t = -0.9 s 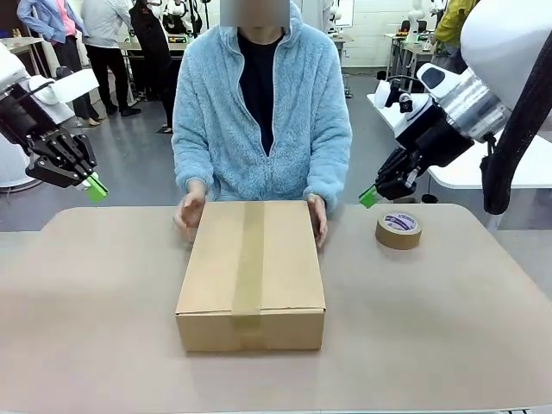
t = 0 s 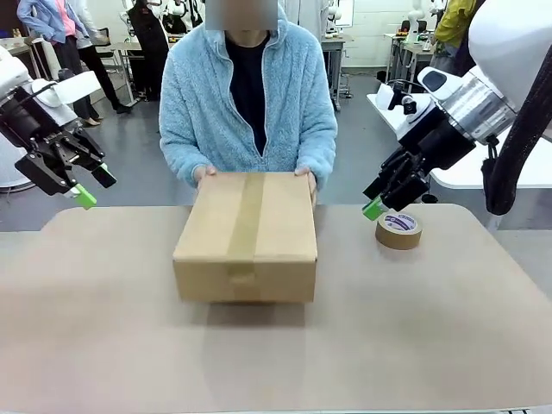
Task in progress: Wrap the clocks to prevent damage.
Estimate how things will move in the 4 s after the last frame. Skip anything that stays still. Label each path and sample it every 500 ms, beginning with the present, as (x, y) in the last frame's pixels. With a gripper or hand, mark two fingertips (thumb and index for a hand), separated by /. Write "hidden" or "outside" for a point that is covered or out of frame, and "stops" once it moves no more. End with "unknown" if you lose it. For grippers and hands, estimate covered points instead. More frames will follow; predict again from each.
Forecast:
taped cardboard box: (246, 236) (298, 194) (351, 152) (388, 146) (426, 141) (457, 137) (465, 138) (473, 139) (480, 141)
hand on the left: (212, 172)/(198, 190) (254, 148)/(250, 163) (296, 125)/(301, 137) outside outside outside outside outside (448, 143)/(460, 151)
hand on the right: (297, 173)/(312, 195) (325, 144)/(337, 157) (354, 115)/(362, 119) outside outside outside outside outside outside
robot's left gripper: (94, 205)/(113, 187) (87, 206)/(112, 182) (87, 206)/(112, 182) (87, 206)/(112, 182) (87, 206)/(112, 182) (85, 191)/(107, 170) (66, 160)/(88, 143) (32, 148)/(55, 132) (32, 150)/(55, 134)
robot's right gripper: (367, 198)/(366, 215) (371, 193)/(372, 217) (370, 193)/(372, 217) (370, 193)/(372, 217) (370, 193)/(372, 217) (381, 184)/(383, 204) (420, 156)/(437, 170) (444, 163)/(466, 175) (441, 164)/(462, 177)

